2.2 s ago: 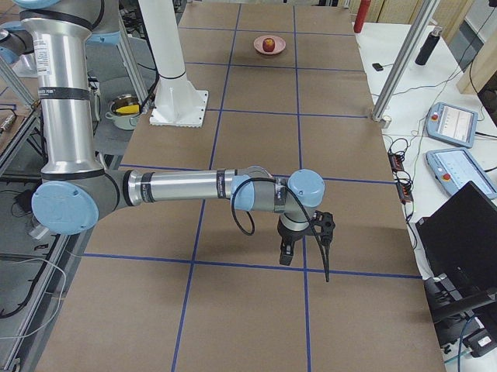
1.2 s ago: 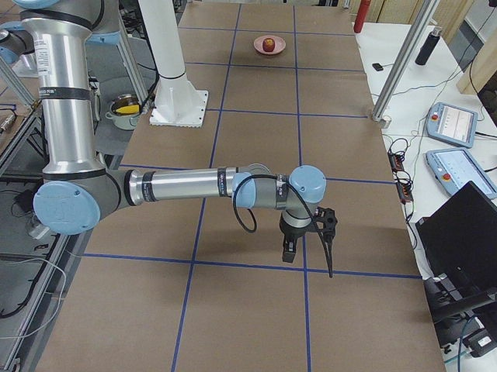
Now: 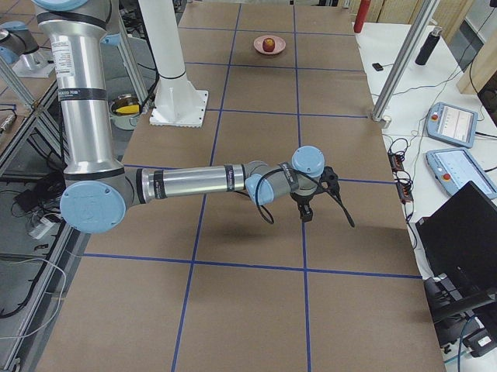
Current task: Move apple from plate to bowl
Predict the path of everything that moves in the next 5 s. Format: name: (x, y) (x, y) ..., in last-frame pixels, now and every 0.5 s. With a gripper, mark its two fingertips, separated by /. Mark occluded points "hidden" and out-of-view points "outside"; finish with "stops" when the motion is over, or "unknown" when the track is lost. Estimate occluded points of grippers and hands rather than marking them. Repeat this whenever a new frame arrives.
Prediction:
robot's left gripper: outside/(291, 4) outside/(291, 5) outside/(290, 6) outside/(290, 6) outside/(290, 6) (293, 1)/(290, 7) (290, 9)/(289, 15) (283, 21)/(283, 28) (279, 30)/(278, 37) (275, 35)/(275, 43) (273, 37)/(272, 45)
robot's right gripper: (295, 194)/(303, 217) (283, 181)/(290, 202) (271, 181)/(278, 201) (261, 180)/(269, 199) (260, 188)/(264, 198) (263, 188)/(263, 189) (270, 162)/(270, 163) (288, 134)/(288, 135) (295, 122)/(295, 123) (294, 120)/(294, 121) (291, 118)/(291, 119)

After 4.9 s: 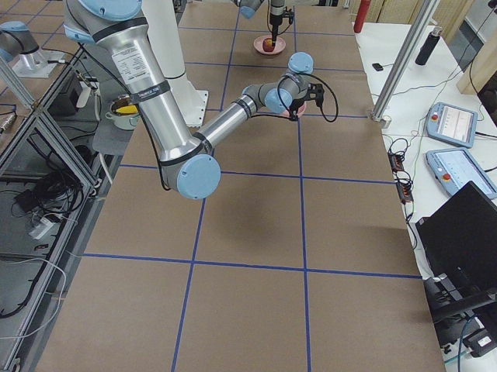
red apple: (269, 45) (269, 45) (269, 45) (267, 44) (265, 42) (267, 41) (271, 40) (276, 40) (280, 45) (284, 50) (286, 61)
robot's left gripper: (274, 37)/(272, 45) (271, 39)/(270, 47) (270, 40)/(269, 48) (268, 41)/(266, 49) (265, 39)/(264, 45) (266, 36)/(265, 42) (272, 35)/(271, 40) (275, 35)/(274, 41) (280, 36)/(279, 41) (285, 42)/(287, 48) (283, 62)/(286, 69)
robot's right gripper: (291, 118)/(291, 119) (289, 118)/(289, 118) (287, 116)/(287, 117) (286, 115)/(286, 116) (287, 111)/(287, 111) (290, 108)/(290, 109) (290, 112)/(290, 113) (288, 114)/(288, 114) (291, 104)/(291, 112) (304, 98)/(302, 113) (308, 113)/(305, 129)

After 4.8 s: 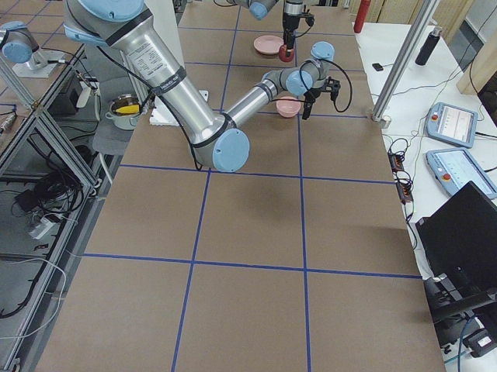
red apple: (286, 53) (287, 72) (288, 89) (288, 96) (288, 100) (288, 103) stops
robot's left gripper: (284, 53)/(287, 59) (282, 72)/(285, 79) (287, 87)/(290, 95) (285, 93)/(289, 101) (286, 98)/(289, 106) (286, 98)/(289, 107) (285, 90)/(289, 100) (299, 58)/(300, 68) (308, 19)/(306, 28) outside outside
robot's right gripper: (307, 105)/(304, 120) (308, 126)/(307, 143) (304, 143)/(307, 161) (304, 146)/(308, 165) (304, 147)/(308, 165) (304, 146)/(308, 164) (309, 148)/(313, 167) (309, 167)/(316, 187) (302, 197)/(309, 219) (293, 216)/(298, 241) (290, 222)/(293, 248)

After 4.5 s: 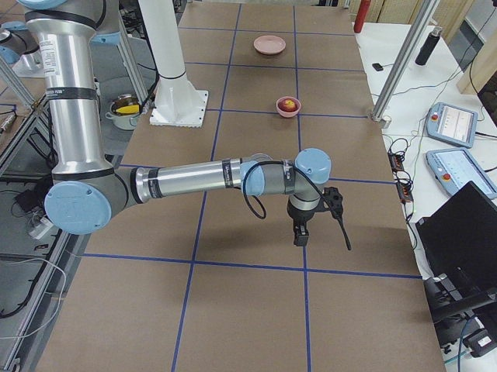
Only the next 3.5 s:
robot's right gripper: (293, 216)/(297, 241) (290, 222)/(293, 249) (285, 228)/(286, 254) (281, 231)/(281, 257) stops

